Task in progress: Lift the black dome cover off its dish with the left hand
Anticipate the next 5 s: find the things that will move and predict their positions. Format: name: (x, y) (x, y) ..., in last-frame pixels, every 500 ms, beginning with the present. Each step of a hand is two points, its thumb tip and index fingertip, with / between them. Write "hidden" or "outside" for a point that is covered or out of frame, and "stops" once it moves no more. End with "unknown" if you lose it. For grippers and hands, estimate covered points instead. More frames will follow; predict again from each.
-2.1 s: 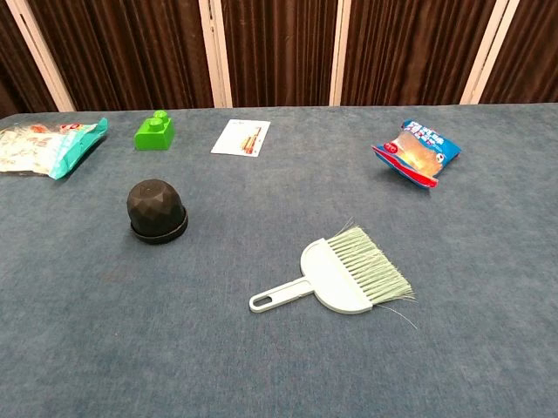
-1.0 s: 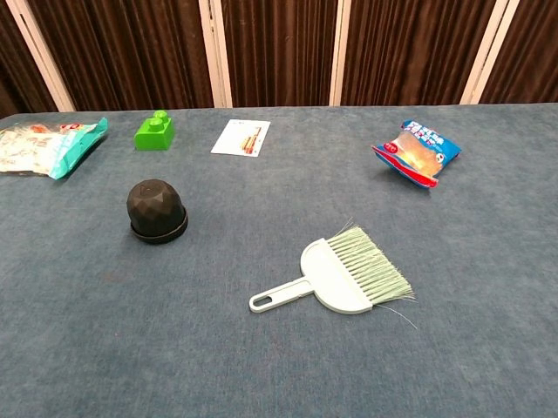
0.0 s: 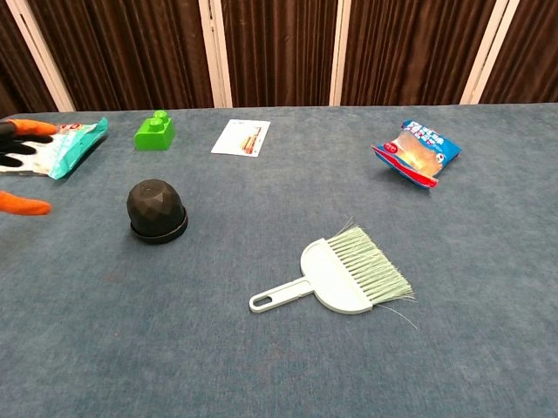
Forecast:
black dome cover: (156, 208) (156, 208) (156, 208) (157, 208) (158, 211) (159, 213) (159, 212) (160, 207) (157, 180) (152, 125) (144, 59)
black round dish with dice: (160, 223) (160, 223) (160, 223) (160, 223) (162, 225) (162, 227) (162, 226) (163, 221) (163, 194) (159, 144) (154, 86)
left robot hand: (49, 208)/(55, 130) (119, 223)/(121, 152) (148, 243)/(151, 172) (166, 248)/(166, 177) (165, 247)/(165, 176) (163, 246)/(165, 175) (163, 249)/(167, 177) (162, 242)/(166, 176) (162, 217)/(164, 149) (154, 168)/(154, 87) (142, 111)/(140, 10)

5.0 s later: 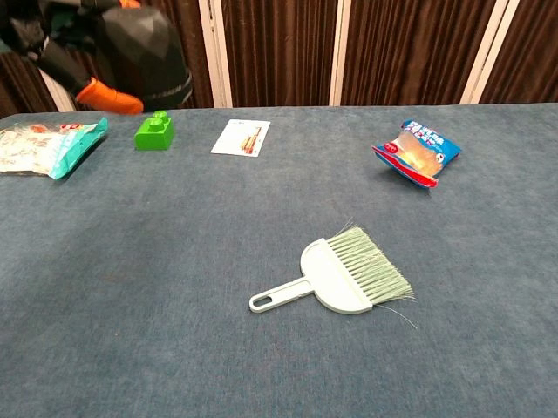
black dome cover: (144, 55) (160, 6) (122, 83) (136, 13) (111, 111) (137, 19) (127, 138) (144, 182) (155, 204) (159, 212) (159, 211)
black round dish with dice: (153, 82) (168, 21) (130, 103) (144, 23) (119, 127) (147, 32) (134, 152) (147, 198) (157, 219) (162, 226) (162, 226)
left robot hand: (141, 107)/(139, 5) (153, 44)/(149, 0) (120, 128)/(119, 43) (130, 47)/(127, 7) (112, 150)/(121, 80) (132, 59)/(133, 12) (126, 177)/(134, 107) (143, 221)/(155, 149) (154, 236)/(167, 171) (155, 232)/(169, 173) (149, 221)/(162, 162)

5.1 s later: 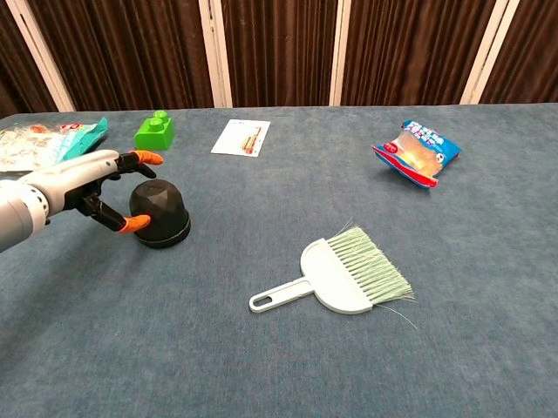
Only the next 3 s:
black dome cover: (159, 211) (164, 208) (176, 187) (212, 179) (235, 205) stops
left robot hand: (148, 219)/(161, 160) (158, 216)/(168, 157) (169, 195)/(179, 135) (206, 187)/(215, 126) (226, 216)/(239, 155) (216, 225)/(235, 156) outside

